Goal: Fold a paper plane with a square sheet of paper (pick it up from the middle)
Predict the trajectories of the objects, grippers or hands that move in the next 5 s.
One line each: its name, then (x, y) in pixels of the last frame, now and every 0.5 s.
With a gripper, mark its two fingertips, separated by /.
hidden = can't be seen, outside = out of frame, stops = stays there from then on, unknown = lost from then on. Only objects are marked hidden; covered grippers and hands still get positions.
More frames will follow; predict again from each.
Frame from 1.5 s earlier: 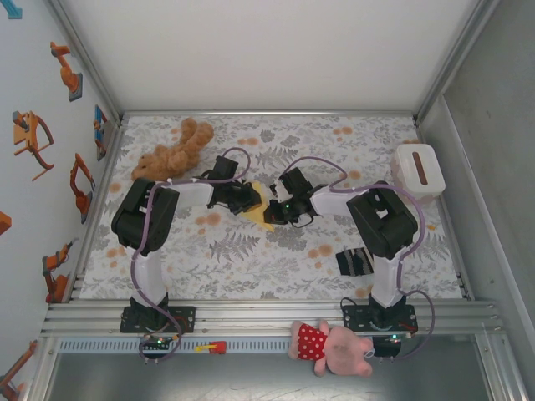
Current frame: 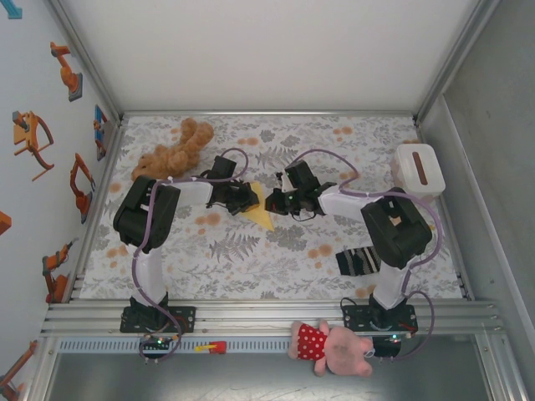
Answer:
robot's left gripper: (258, 205)/(259, 205) (258, 205)/(258, 205) (257, 205)/(258, 205) (257, 205)/(258, 205) (258, 205)/(258, 205) (256, 204)/(258, 203) (244, 192)/(246, 191) (231, 180)/(233, 179) (221, 179)/(230, 173) (222, 203)/(232, 194) (223, 197)/(233, 188)
robot's right gripper: (265, 207)/(265, 207) (263, 216)/(263, 216) (265, 222)/(265, 222) (278, 236)/(278, 236) (264, 217)/(264, 217) (266, 221)/(267, 221) (267, 219)/(267, 219) (267, 219)/(267, 219) (267, 193)/(273, 195) (260, 195)/(265, 195) (259, 195)/(259, 195)

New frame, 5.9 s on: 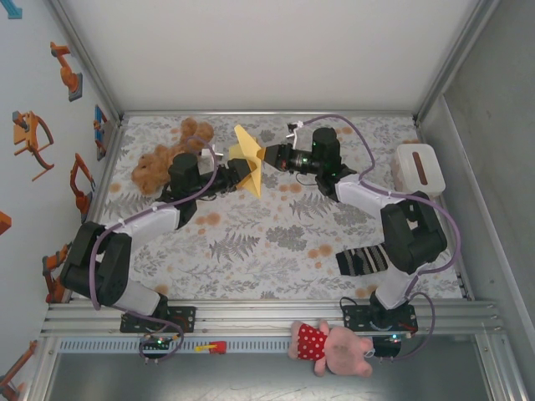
yellow folded paper: (247, 160) (250, 157) (253, 157) (239, 160) (220, 163) (221, 175) (231, 185) (236, 188) (240, 191) stops
robot's left gripper: (251, 174)/(256, 169) (254, 169)/(256, 167) (253, 171)/(254, 171) (241, 166)/(242, 166) (222, 176)/(223, 176) (229, 190)/(230, 191) (232, 198)/(234, 199) (247, 204)/(255, 208) (247, 201)/(264, 202) (228, 197)/(245, 194) (226, 196)/(242, 191)
robot's right gripper: (258, 154)/(258, 154) (260, 151)/(260, 151) (270, 150)/(272, 153) (293, 155)/(298, 158) (315, 162)/(320, 164) (324, 171)/(330, 173) (326, 173)/(332, 176) (326, 174)/(331, 177) (324, 175)/(333, 180) (320, 177)/(330, 183) (318, 179)/(328, 185)

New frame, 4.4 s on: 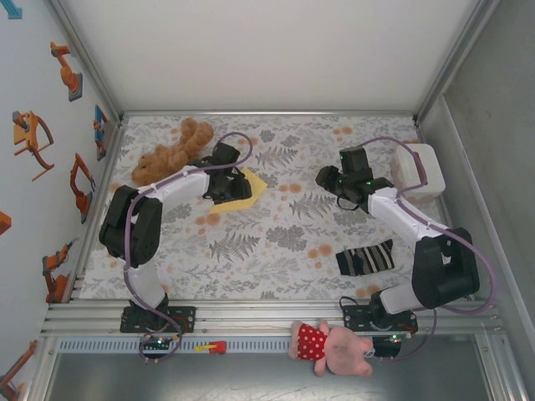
yellow folded paper: (242, 191) (238, 191) (251, 190) (271, 197) (271, 197) (271, 197) (271, 196) (274, 192) (283, 190) (286, 191) (287, 193)
robot's left gripper: (230, 197)/(247, 195) (224, 196)/(240, 192) (238, 199)/(250, 191) (258, 208)/(264, 202) (258, 208)/(264, 202) (258, 208)/(264, 202) (258, 207)/(265, 200) (252, 201)/(265, 194) (255, 197)/(275, 203) (273, 197)/(284, 210) (275, 203)/(282, 211)
robot's right gripper: (321, 177)/(330, 183) (319, 179)/(328, 184) (314, 181)/(321, 186) (287, 202)/(292, 207) (279, 208)/(283, 212) (277, 206)/(279, 209) (278, 203)/(278, 204) (282, 196)/(282, 196) (289, 195)/(289, 195) stops

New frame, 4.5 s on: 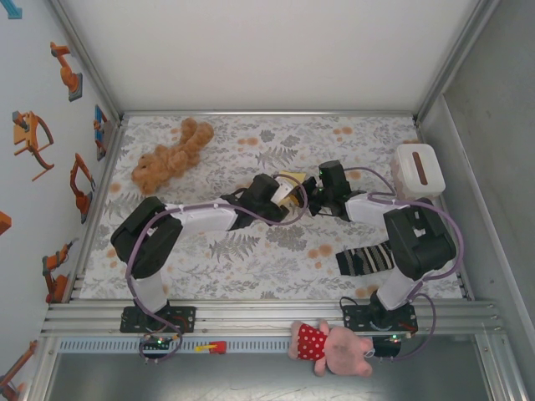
yellow folded paper: (286, 191) (287, 193) (288, 195) (289, 197) (290, 200) (292, 203) (292, 205) (290, 206) stops
robot's left gripper: (273, 197)/(284, 209) (275, 203)/(282, 211) (278, 205)/(281, 208) (278, 208)/(279, 209) (281, 214)/(282, 215) (283, 216)/(284, 217) (285, 218)/(285, 219) (285, 220)/(286, 220) (285, 219)/(286, 220) stops
robot's right gripper: (290, 195)/(290, 195) (290, 192)/(290, 192) (291, 195)/(291, 196) (303, 189)/(310, 202) (310, 192)/(319, 204) (312, 199)/(322, 210) (311, 205)/(321, 214) (302, 209)/(313, 217) (296, 207)/(308, 215) stops

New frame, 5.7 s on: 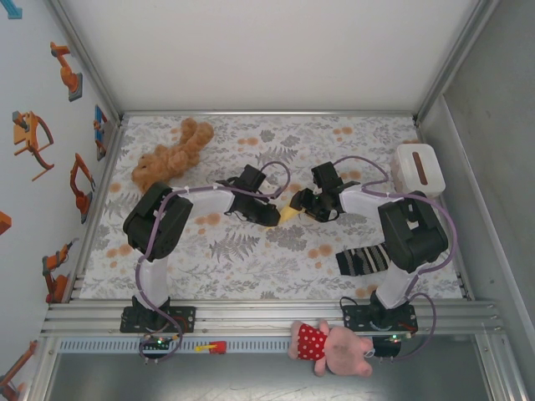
robot's right gripper: (294, 207)/(307, 214) (294, 206)/(307, 214) (296, 204)/(310, 211) (308, 199)/(321, 207) (311, 201)/(323, 210) (310, 202)/(323, 211) (306, 204)/(318, 212) (302, 209)/(314, 216) (298, 210)/(313, 217) (303, 212)/(314, 217) (304, 213)/(314, 217)

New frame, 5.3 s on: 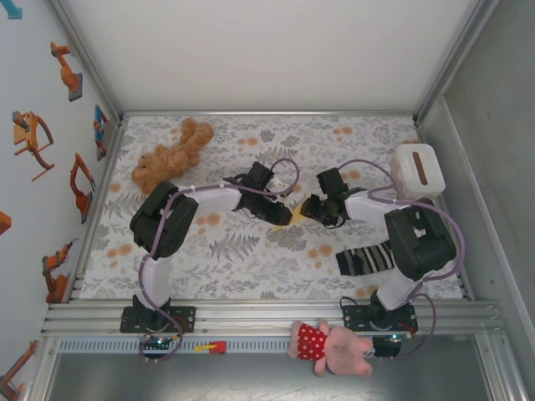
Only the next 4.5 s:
robot's right gripper: (304, 213)/(314, 217) (304, 213)/(314, 217) (304, 213)/(314, 217) (299, 211)/(314, 217) (301, 213)/(314, 218) (302, 214)/(314, 218) (302, 213)/(314, 217) (304, 208)/(316, 213) (295, 211)/(299, 214) (293, 209)/(296, 211)

